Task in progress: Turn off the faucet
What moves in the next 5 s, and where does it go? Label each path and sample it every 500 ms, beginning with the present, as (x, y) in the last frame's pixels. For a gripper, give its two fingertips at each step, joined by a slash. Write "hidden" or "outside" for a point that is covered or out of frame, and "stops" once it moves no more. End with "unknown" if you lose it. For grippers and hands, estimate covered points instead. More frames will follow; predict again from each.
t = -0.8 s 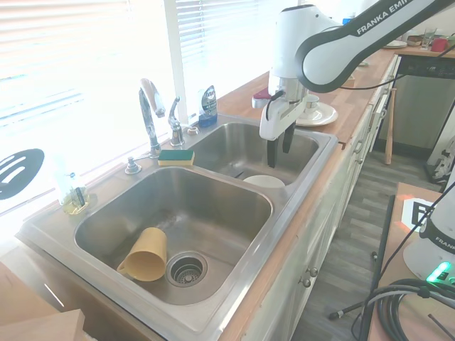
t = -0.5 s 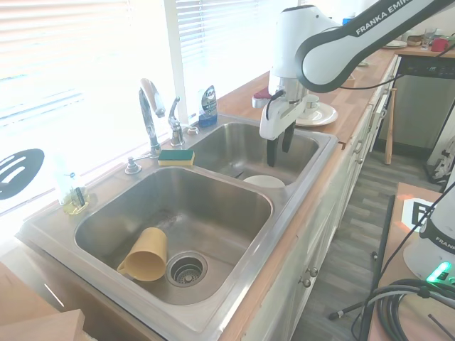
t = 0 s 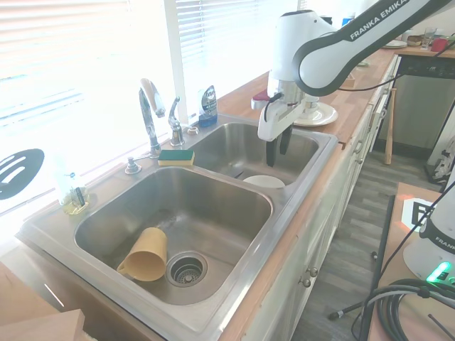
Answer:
chrome faucet handle: (174, 113) (174, 113) (174, 113) (174, 113) (174, 113) (174, 113) (174, 113) (176, 114) (179, 117) (181, 120) (181, 120)
robot gripper: (271, 166)/(283, 154) (274, 161)/(281, 155) (252, 142)/(255, 140) (219, 122)/(222, 120) (199, 112)/(201, 110) (181, 104)/(183, 102) (167, 99)/(169, 97) (172, 106)/(174, 105) (177, 113)/(180, 111) (185, 120)/(188, 118) (201, 130)/(203, 129)

